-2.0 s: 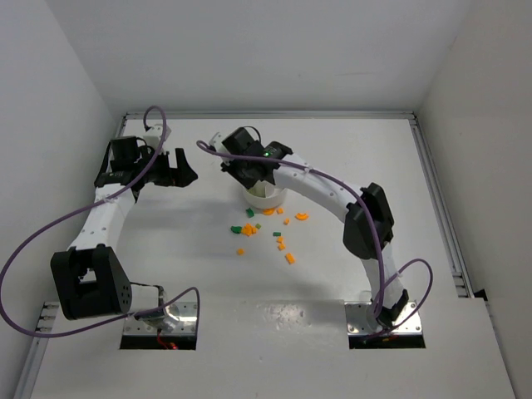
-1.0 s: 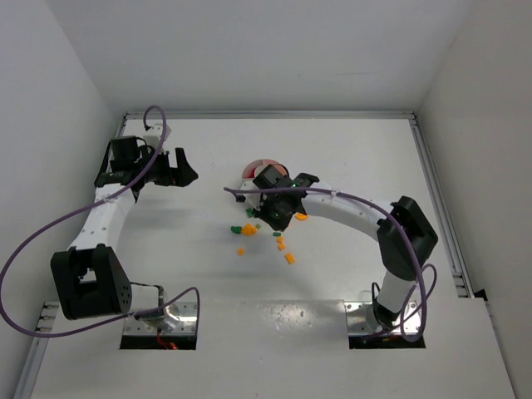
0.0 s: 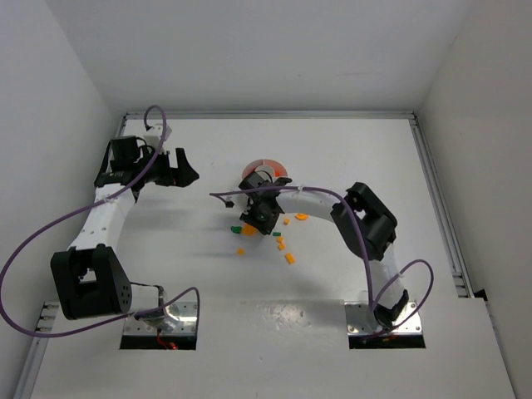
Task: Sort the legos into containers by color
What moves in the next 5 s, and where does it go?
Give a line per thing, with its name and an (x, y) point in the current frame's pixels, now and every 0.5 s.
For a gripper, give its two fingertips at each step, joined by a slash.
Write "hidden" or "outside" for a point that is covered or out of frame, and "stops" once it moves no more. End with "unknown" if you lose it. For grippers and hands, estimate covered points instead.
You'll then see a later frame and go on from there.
robot's left gripper: (176, 172)/(198, 175) (176, 172)/(198, 175) (176, 172)/(198, 175) (176, 172)/(198, 175) (176, 172)/(198, 175) (185, 179)/(203, 188) (222, 230)/(228, 247) (224, 229)/(228, 249) (230, 221)/(232, 238) (237, 223)/(238, 237) (239, 224)/(240, 230)
robot's right gripper: (263, 232)/(266, 226) (256, 227)/(258, 221) (257, 225)/(257, 223) (242, 194)/(243, 192) (251, 186)/(252, 184) (252, 184)/(256, 177) (303, 164)/(310, 160) (307, 164)/(314, 160) stops

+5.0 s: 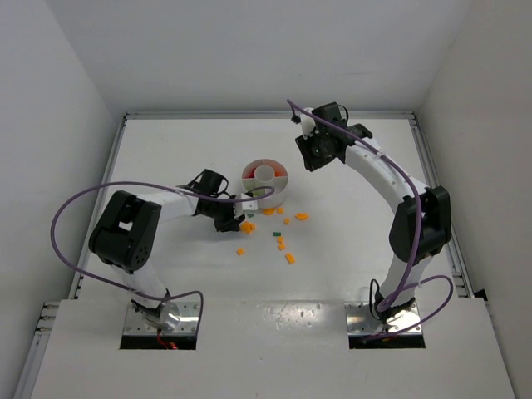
robot's left gripper: (239, 224)/(240, 230) (239, 219)/(240, 225) (265, 178)/(266, 184) (279, 186)/(281, 191) (281, 178)/(285, 189) (251, 146)/(262, 158) (195, 149)/(218, 160) (182, 158)/(206, 168) stops
robot's right gripper: (307, 166)/(314, 162) (307, 166)/(314, 162) (308, 166)/(315, 162) (312, 164)/(319, 160) (313, 164)/(320, 160) (296, 181)/(299, 179) (246, 225)/(249, 221) (243, 225)/(248, 219) (244, 219)/(255, 209) stops

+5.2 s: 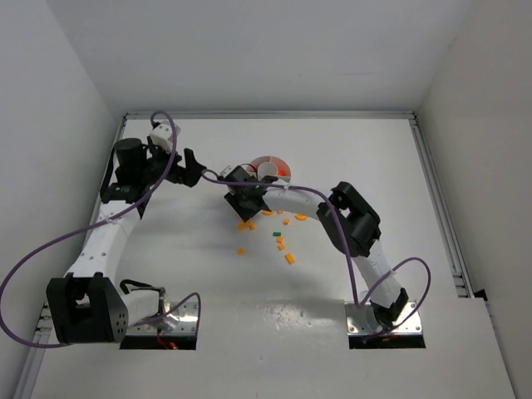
robot's left gripper: (183, 157)/(206, 168) (184, 158)/(207, 169) (185, 159)/(208, 169) (186, 159)/(209, 170) (188, 160)/(210, 171) (188, 161)/(210, 171) (187, 161)/(210, 171) (214, 173)/(230, 188) (252, 229)/(256, 243) (265, 236)/(265, 243) (277, 233)/(277, 239)
robot's right gripper: (245, 214)/(253, 207) (248, 211)/(251, 208) (250, 205)/(253, 202) (263, 186)/(265, 183) (276, 189)/(278, 186) (274, 186)/(276, 183) (272, 186)/(279, 175) (281, 173)/(304, 152) (335, 180)/(355, 173) (341, 177)/(364, 170) (343, 177)/(366, 171)

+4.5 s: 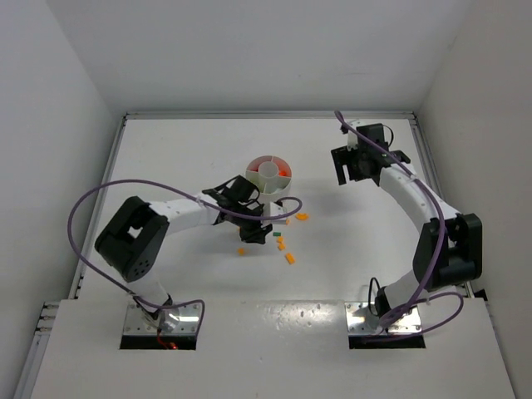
flat dark green lego: (277, 234) (284, 234) (291, 234) hidden hidden hidden hidden hidden hidden hidden hidden
small orange lego: (279, 239) (281, 240) (282, 242) (283, 246) (285, 250) stops
robot's left gripper: (265, 236)/(265, 243) (277, 233)/(277, 239) (281, 230)/(281, 237) (287, 232)/(286, 244) (303, 237)/(302, 248) (307, 233)/(306, 245) (309, 227)/(310, 242) (308, 225)/(313, 236) (307, 222)/(317, 235) (313, 227)/(319, 235) (314, 230)/(319, 236)

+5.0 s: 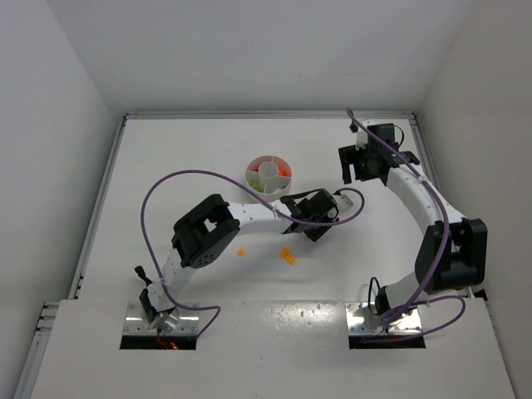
robot's left gripper: (314, 230)/(319, 236) (311, 231)/(315, 236) (309, 234)/(310, 236) (285, 204)/(286, 206) (279, 186)/(280, 187) (272, 181)/(279, 190) (270, 158)/(286, 179) (224, 128)/(251, 141) (184, 155)/(212, 162) (179, 179)/(205, 185) (180, 181)/(205, 187)
robot's right gripper: (345, 177)/(369, 171) (345, 177)/(369, 171) (344, 177)/(368, 171) (341, 176)/(364, 170) (339, 175)/(361, 170) (335, 178)/(357, 171) (339, 176)/(362, 167) (333, 154)/(359, 139) (320, 190)/(333, 176) (309, 223)/(317, 201) (303, 225)/(308, 202)

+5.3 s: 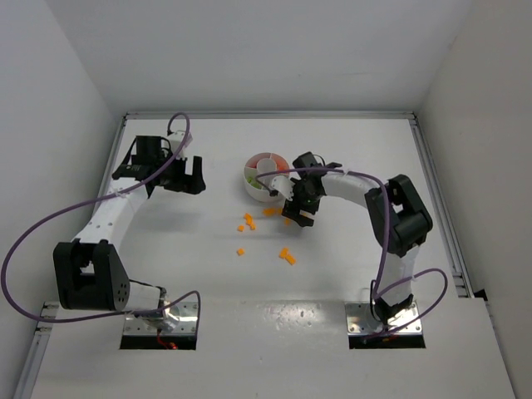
rectangular orange lego: (290, 259) (290, 259) (290, 259) (290, 259) (290, 259) (290, 259) (290, 259) hidden hidden (277, 138) (278, 145)
robot's left gripper: (180, 181)/(205, 187) (177, 183)/(202, 187) (178, 183)/(203, 187) (180, 175)/(205, 180) (181, 176)/(206, 181) (200, 177)/(220, 189) (281, 245)/(280, 264) (296, 255)/(289, 269) (294, 260)/(292, 263) (295, 183)/(295, 187) (277, 146)/(280, 148)
robot's right gripper: (301, 225)/(305, 204) (302, 221)/(303, 215) (288, 176)/(289, 173) (269, 157)/(272, 154) (267, 166)/(271, 159) (275, 172)/(283, 162) (333, 205)/(344, 197) (347, 204)/(360, 200) (345, 201)/(358, 198) (339, 203)/(350, 200) (334, 201)/(345, 198)

